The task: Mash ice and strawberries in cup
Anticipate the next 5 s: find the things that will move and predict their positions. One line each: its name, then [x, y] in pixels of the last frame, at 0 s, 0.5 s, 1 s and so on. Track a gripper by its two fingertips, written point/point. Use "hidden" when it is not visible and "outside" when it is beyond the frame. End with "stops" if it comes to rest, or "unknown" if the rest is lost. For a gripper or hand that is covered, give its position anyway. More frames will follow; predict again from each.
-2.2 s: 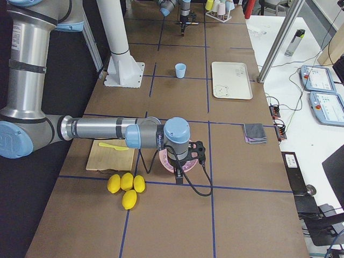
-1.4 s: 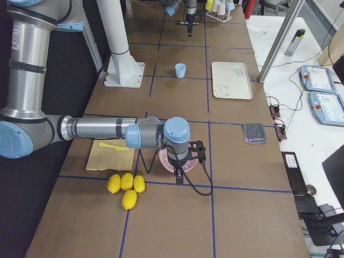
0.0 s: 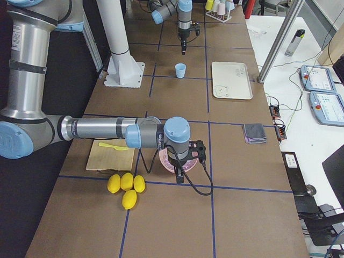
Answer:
small red strawberry: [183, 53] [183, 57] [182, 60] [182, 62] hidden hidden hidden hidden hidden hidden hidden
robot's left gripper: [185, 51]/[185, 53] [184, 58]/[184, 61] [183, 57]/[184, 62] [184, 50]/[183, 57] [195, 31]/[193, 37] [204, 8]/[202, 14] [205, 5]/[203, 10] [201, 9]/[200, 14] [197, 18]/[197, 22] [195, 22]/[195, 26] [194, 22]/[194, 26]

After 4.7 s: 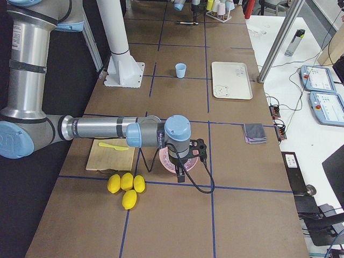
metal muddler with black tip: [188, 23] [188, 23] [190, 23] [197, 21] [204, 20] [210, 20] [212, 24] [205, 30] [193, 37] [185, 46] [181, 54]
robot's left gripper: [194, 22]/[194, 26] [194, 23]/[194, 27] [193, 24]/[193, 26] [195, 24]/[195, 26] [206, 21]/[205, 22] [220, 17]/[218, 18] [224, 16]/[221, 17] [215, 25]/[211, 25] [199, 28]/[195, 28] [190, 38]/[187, 38] [187, 45]/[183, 45]

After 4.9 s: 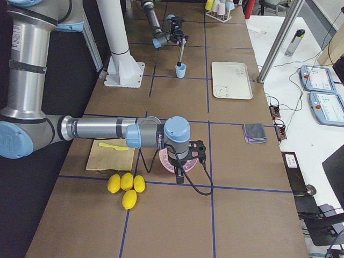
metal muddler with black tip: [181, 53] [182, 56] [184, 56] [187, 52] [189, 49] [188, 43] [187, 37] [190, 25] [192, 16] stops
robot's left gripper: [187, 44]/[183, 44] [187, 48]/[183, 48] [187, 50]/[184, 51] [190, 46]/[186, 47] [196, 41]/[193, 41] [198, 39]/[195, 39] [197, 36]/[194, 38] [199, 25]/[197, 27] [203, 11]/[202, 14] [198, 11]/[198, 14] [197, 18]/[197, 20]

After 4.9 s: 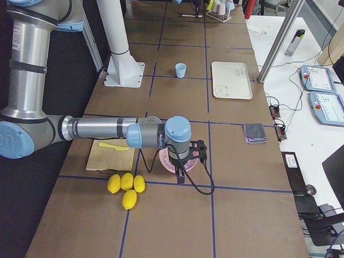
metal muddler with black tip: [190, 16] [190, 18] [189, 20] [189, 22] stops
robot's left gripper: [197, 16]/[197, 18] [196, 21]/[196, 23] [195, 23]/[195, 24] [195, 23]/[195, 25] [195, 24]/[195, 25] [195, 23]/[195, 26] [196, 17]/[195, 22] outside/[198, 3] outside stops

